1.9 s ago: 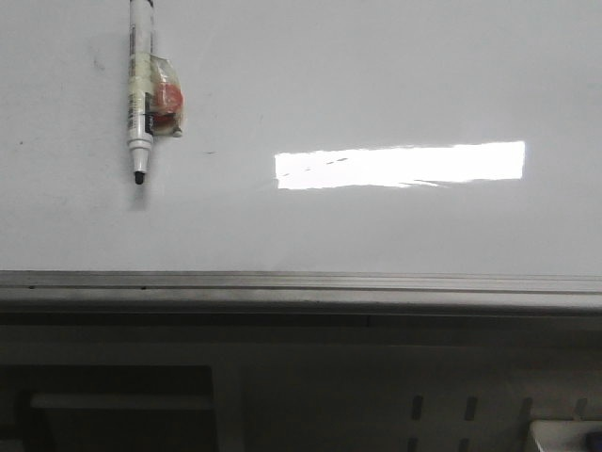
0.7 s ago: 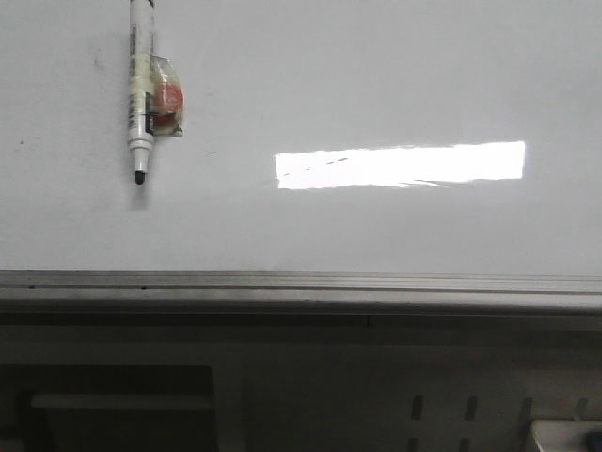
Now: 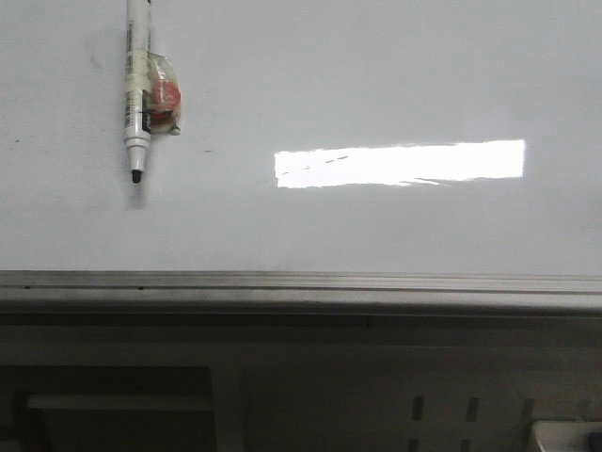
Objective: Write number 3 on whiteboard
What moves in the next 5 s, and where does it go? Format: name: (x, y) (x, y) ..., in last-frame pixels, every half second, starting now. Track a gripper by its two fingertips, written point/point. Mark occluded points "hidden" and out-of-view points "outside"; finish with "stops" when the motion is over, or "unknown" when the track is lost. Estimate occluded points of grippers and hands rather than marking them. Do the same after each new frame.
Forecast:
white marker with taped red magnet: (141, 87) (143, 87) (144, 88) (145, 88) (143, 53) (119, 9) (89, 25) (69, 39) (52, 55) (43, 66) (35, 80)
left gripper: outside outside (75, 69)/(43, 96) (166, 107)/(115, 123) (154, 83)/(120, 90) (108, 42)/(82, 43) (66, 76)/(46, 74) (48, 99)/(30, 93) (34, 121)/(16, 111) (21, 131)/(3, 121) (13, 138)/(0, 130)
right gripper: outside outside outside outside outside outside outside outside outside (0, 38)/(81, 21) (26, 68)/(69, 63)

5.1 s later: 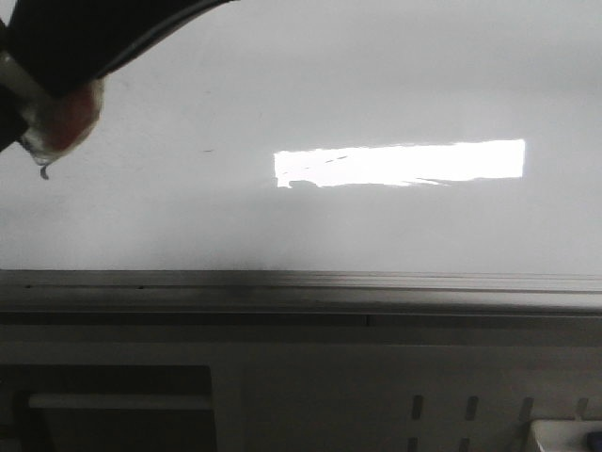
white marker with taped red magnet: (34, 83) (33, 83) (21, 34) hidden hidden hidden (339, 13) (315, 64) (334, 77) (333, 118) (304, 151)
right gripper: (33, 75)/(66, 73) (33, 75)/(64, 73) (23, 24)/(56, 26) outside outside outside (337, 14)/(357, 17) (314, 62)/(335, 65) (334, 74)/(354, 76) (333, 114)/(354, 116) (303, 146)/(325, 147)

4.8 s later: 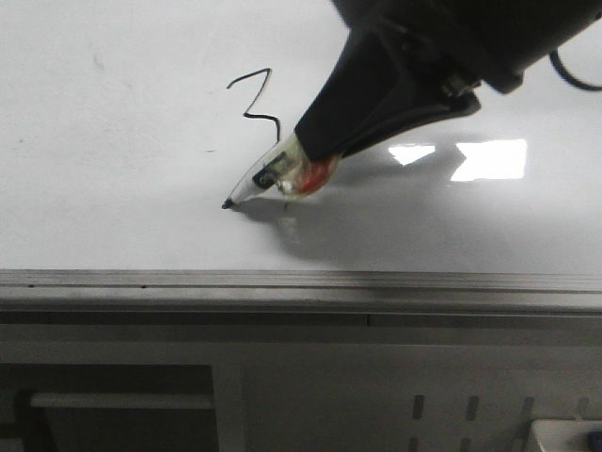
white marker with taped red magnet: (304, 151) hidden hidden hidden hidden hidden hidden hidden hidden hidden (111, 36)

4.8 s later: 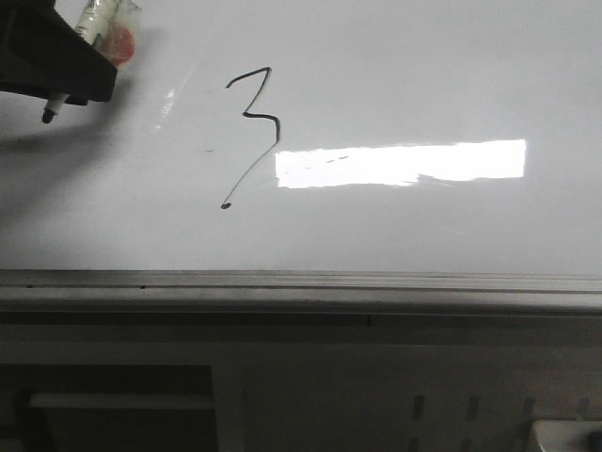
white marker with taped red magnet: (96, 30) (134, 45) (145, 53) (122, 52) (119, 57) (116, 62) (114, 66) (113, 67) (113, 67) (116, 69) (119, 69)
left gripper: (114, 86)/(87, 94) (150, 102)/(122, 110) (161, 110)/(133, 118) (141, 104)/(108, 112) (144, 85)/(86, 99) (146, 66)/(64, 86) (149, 51)/(46, 75) outside outside outside outside

